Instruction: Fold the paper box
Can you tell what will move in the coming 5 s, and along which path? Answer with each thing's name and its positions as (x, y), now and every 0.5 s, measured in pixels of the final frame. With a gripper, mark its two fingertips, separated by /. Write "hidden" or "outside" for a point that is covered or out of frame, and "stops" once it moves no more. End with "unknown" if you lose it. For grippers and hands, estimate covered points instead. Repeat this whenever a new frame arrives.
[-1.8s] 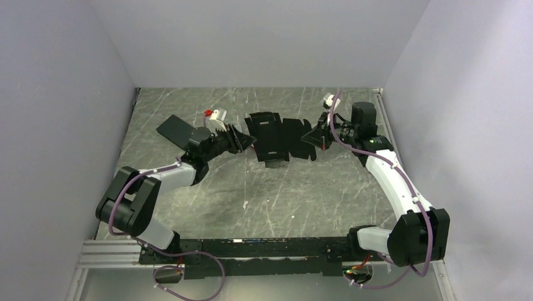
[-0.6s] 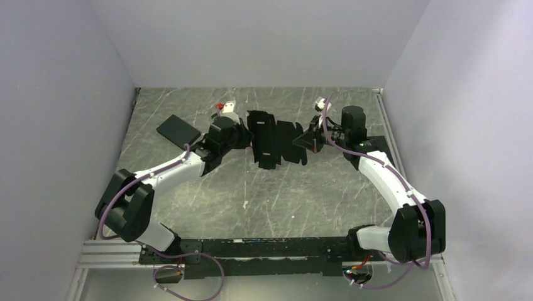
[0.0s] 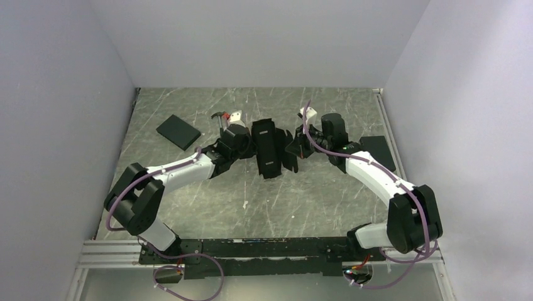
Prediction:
robot's right gripper: (285, 149)/(286, 149) (280, 153)/(280, 153) (281, 153)/(281, 153) (285, 155)/(285, 155) (287, 158)/(289, 155) (296, 153)/(302, 136) (290, 130)/(294, 120) (291, 137)/(294, 121) (289, 133)/(291, 118) (288, 132)/(288, 124) (285, 134)/(284, 133)

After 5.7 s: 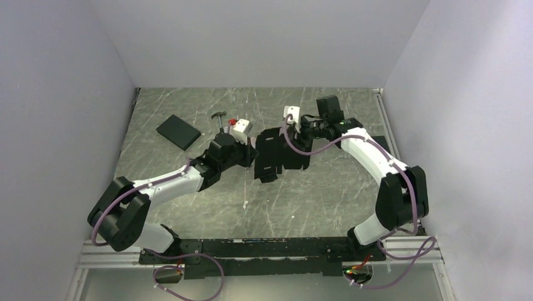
black paper box: (280, 153) (276, 138) (282, 131) (281, 135) (279, 156) (279, 164) (271, 147) (275, 133) (279, 130) (281, 131) (281, 138)
robot's left gripper: (257, 152)/(257, 152) (254, 142)/(254, 142) (258, 142)/(258, 142) (228, 134)/(245, 140) (257, 130)/(265, 151) (279, 154)/(279, 154) (254, 143)/(254, 143) (258, 126)/(258, 126) (262, 123)/(262, 123) (234, 121)/(252, 129) (244, 125)/(256, 136)
robot's right gripper: (285, 145)/(286, 132) (308, 144)/(318, 130) (306, 133)/(309, 128) (313, 129)/(313, 129) (299, 154)/(299, 154) (299, 156)/(299, 153) (309, 153)/(317, 140) (296, 141)/(302, 138) (300, 132)/(301, 132) (304, 132)/(304, 132) (304, 140)/(304, 140)

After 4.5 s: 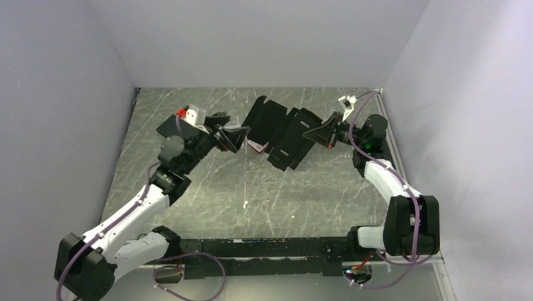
black paper box: (281, 131) (281, 139) (280, 145) (275, 145) (274, 149) (276, 149) (276, 149) (275, 150) (274, 159) (270, 169) (270, 179)
robot's left gripper: (230, 118)/(249, 127) (245, 127)/(257, 137) (263, 137)/(263, 137) (255, 141)/(255, 141) (254, 144)/(254, 144) (255, 144)/(255, 144) (256, 144)/(256, 144) (255, 143)/(255, 143) (256, 148)/(256, 148) (259, 155)/(259, 155) (260, 166)/(260, 166)
robot's right gripper: (304, 133)/(304, 133) (304, 140)/(304, 140) (304, 142)/(304, 142) (314, 138)/(319, 130) (313, 133)/(316, 130) (309, 136)/(311, 133) (310, 134)/(311, 131) (309, 135)/(309, 134) (305, 144)/(305, 144) (295, 161)/(295, 161) (292, 172)/(292, 172)

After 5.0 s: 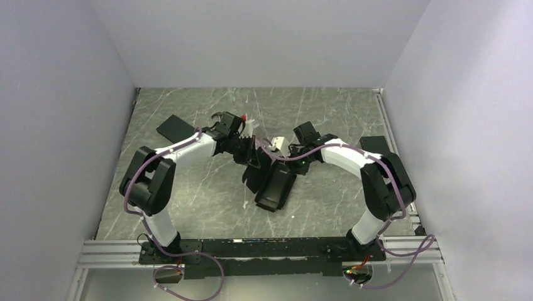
robot's right gripper: (292, 173)/(292, 173) (291, 174)/(291, 174) (285, 177)/(286, 176) (281, 179)/(283, 177) (286, 168)/(288, 161) (286, 168)/(285, 157) (284, 166)/(284, 157) (285, 168)/(284, 161) (285, 167)/(284, 166) (280, 171)/(279, 170) (279, 170)/(279, 169)

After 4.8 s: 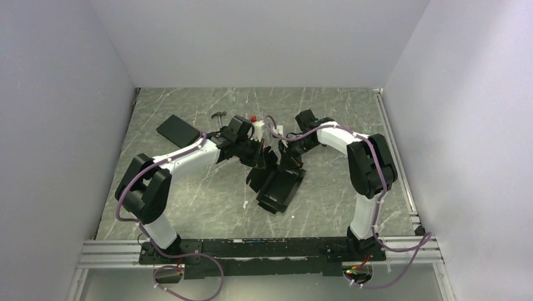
robot's right gripper: (279, 170)/(279, 170) (281, 167)/(281, 166) (293, 159)/(295, 153) (296, 163)/(298, 160) (295, 164)/(295, 164) (291, 161)/(291, 161) (289, 164)/(289, 164) (288, 167)/(288, 167) (285, 172)/(286, 170) (282, 180)/(282, 177) (303, 158)/(311, 151)

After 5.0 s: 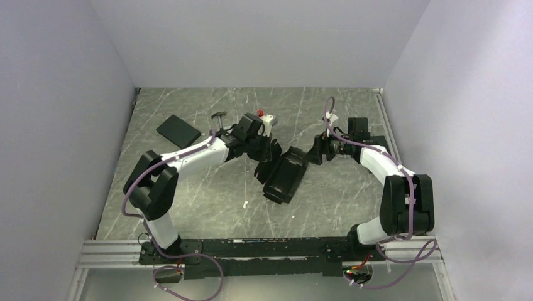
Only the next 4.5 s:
black paper box: (281, 172) (281, 162) (280, 152) (278, 147) (277, 145) stops
robot's left gripper: (270, 158)/(270, 158) (265, 143)/(265, 143) (265, 142)/(265, 142) (265, 142)/(265, 142) (262, 141)/(262, 141) (263, 141)/(263, 141) (265, 141)/(265, 141) stops
robot's right gripper: (303, 158)/(311, 151) (299, 150)/(309, 148) (293, 149)/(301, 148) (294, 144)/(294, 144) (293, 141)/(293, 141) stops

